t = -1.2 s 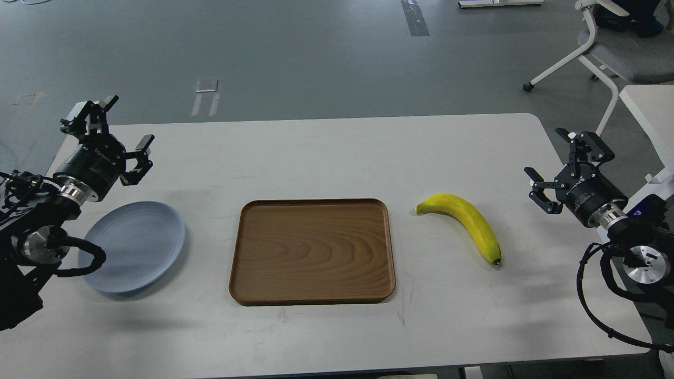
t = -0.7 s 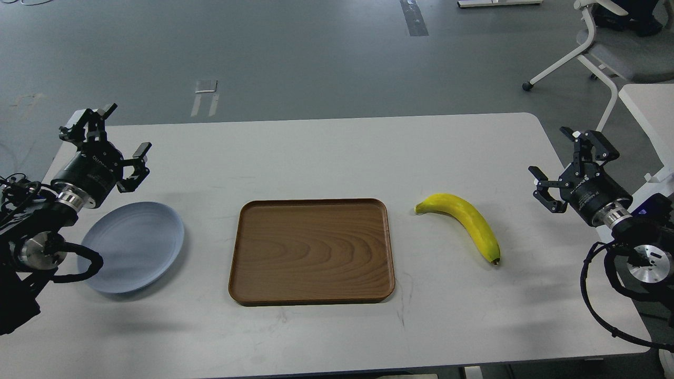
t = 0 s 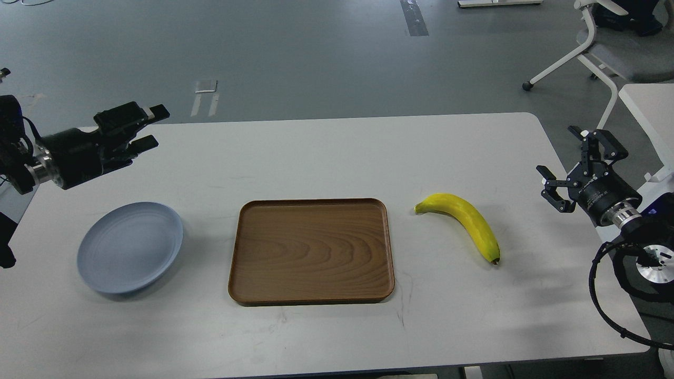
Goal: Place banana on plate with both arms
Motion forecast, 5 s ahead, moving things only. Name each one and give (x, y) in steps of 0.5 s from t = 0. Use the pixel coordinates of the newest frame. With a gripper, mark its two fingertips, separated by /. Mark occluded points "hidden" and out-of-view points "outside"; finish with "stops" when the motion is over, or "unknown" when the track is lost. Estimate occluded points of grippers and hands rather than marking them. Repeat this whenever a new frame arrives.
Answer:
blue-grey plate: (132, 247) (132, 247) (132, 247) (128, 248) (127, 241) (152, 210) (245, 189) (323, 216) (336, 233) (332, 240) (334, 241)
robot's left gripper: (164, 109)/(156, 138) (125, 199)/(88, 193) (95, 238)/(56, 235) (90, 247)/(78, 246) (89, 243)/(89, 243) (103, 196)/(103, 196) (229, 178)/(229, 178) (297, 187)/(297, 187) (305, 208)/(305, 208) (313, 216)/(285, 204) (306, 152)/(281, 162)
robot's right gripper: (575, 130)/(544, 166) (578, 137)/(547, 173) (576, 137)/(545, 173) (576, 143)/(545, 178) (575, 144)/(545, 179) (575, 144)/(545, 179) (577, 144)/(546, 180) (580, 144)/(549, 179) stops

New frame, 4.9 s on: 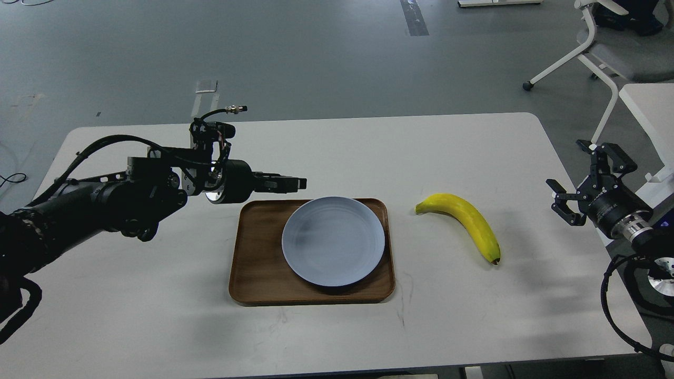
yellow banana: (465, 221) (465, 221) (465, 221) (465, 221) (465, 221) (464, 217) (439, 200) (349, 197) (340, 220) (339, 229) (339, 231)
robot's left gripper: (307, 179)/(279, 179) (201, 91)/(217, 130) (150, 123)/(179, 157) (155, 124)/(183, 158) (154, 124)/(183, 158) (154, 123)/(182, 157) (152, 123)/(181, 157) (156, 122)/(185, 156) stops
robot's right gripper: (584, 144)/(554, 180) (582, 145)/(552, 181) (521, 137)/(518, 174) (463, 198)/(492, 197) (459, 218)/(489, 205) (465, 223)/(465, 223) (446, 181)/(446, 181) (349, 197)/(349, 197) (343, 220)/(344, 220) (332, 224)/(362, 210) (365, 122)/(393, 134)

